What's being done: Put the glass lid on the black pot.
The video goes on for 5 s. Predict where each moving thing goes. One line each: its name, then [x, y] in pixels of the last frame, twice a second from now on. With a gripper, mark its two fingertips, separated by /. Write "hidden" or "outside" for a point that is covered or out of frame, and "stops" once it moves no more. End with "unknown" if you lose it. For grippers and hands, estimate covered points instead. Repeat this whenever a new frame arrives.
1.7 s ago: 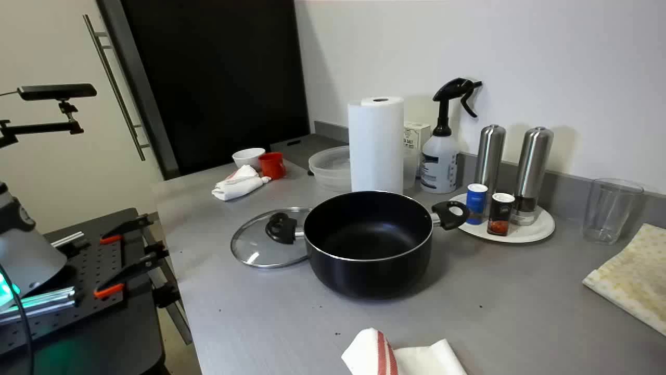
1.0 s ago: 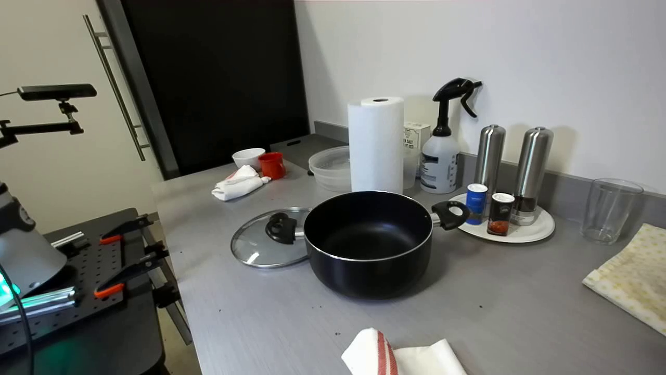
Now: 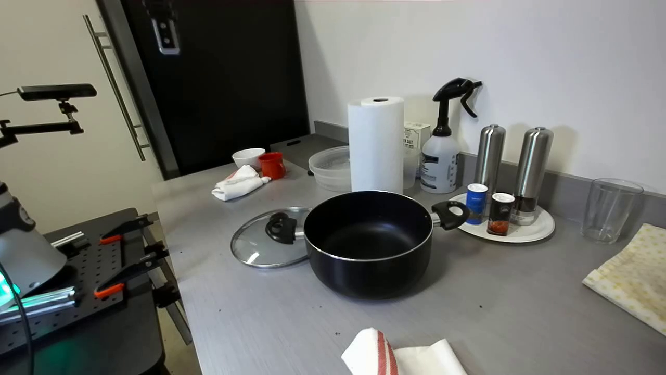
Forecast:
gripper: [171, 54]/[175, 53] [222, 108]/[218, 101] [256, 150]/[248, 141] [268, 174]/[256, 164] [274, 193]/[260, 181] [284, 209]/[268, 195] [294, 214]/[276, 201] [294, 217]/[276, 205] [292, 227]/[273, 215] [290, 228]/[278, 221] [291, 226]/[281, 220]

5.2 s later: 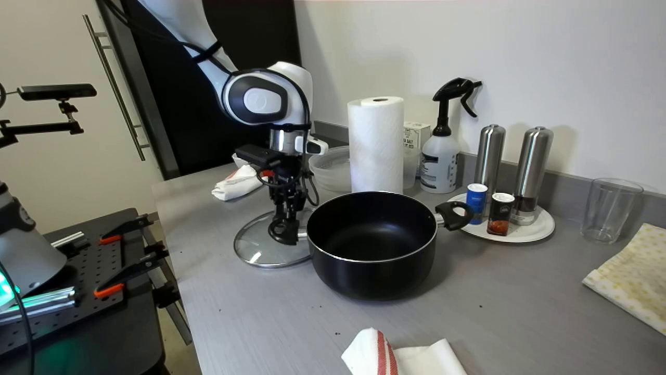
glass lid with black knob: [283, 237] [277, 229] [281, 208] [287, 187] [299, 167] [311, 148] [325, 143] [342, 150] [357, 169] [365, 188] [373, 206]
gripper: [291, 226]/[281, 220] [287, 217]/[275, 213] [286, 205]/[274, 202] [292, 174]/[280, 173] [300, 145]/[289, 145] [314, 129]/[304, 130] [328, 120]/[318, 121] [347, 129]/[335, 128] [365, 151]/[352, 147] [376, 175]/[364, 168] [380, 190]/[368, 182]

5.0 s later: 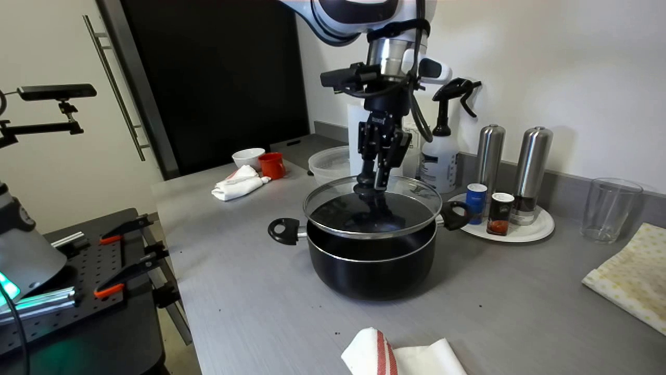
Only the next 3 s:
glass lid with black knob: [373, 206] [371, 216] [371, 220] [372, 222] stops
gripper: [380, 190]/[368, 182] [379, 202]/[367, 193] [381, 206]/[368, 196] [380, 207]/[368, 197] [381, 210]/[368, 200] [387, 208]/[369, 193] [395, 202]/[370, 183]

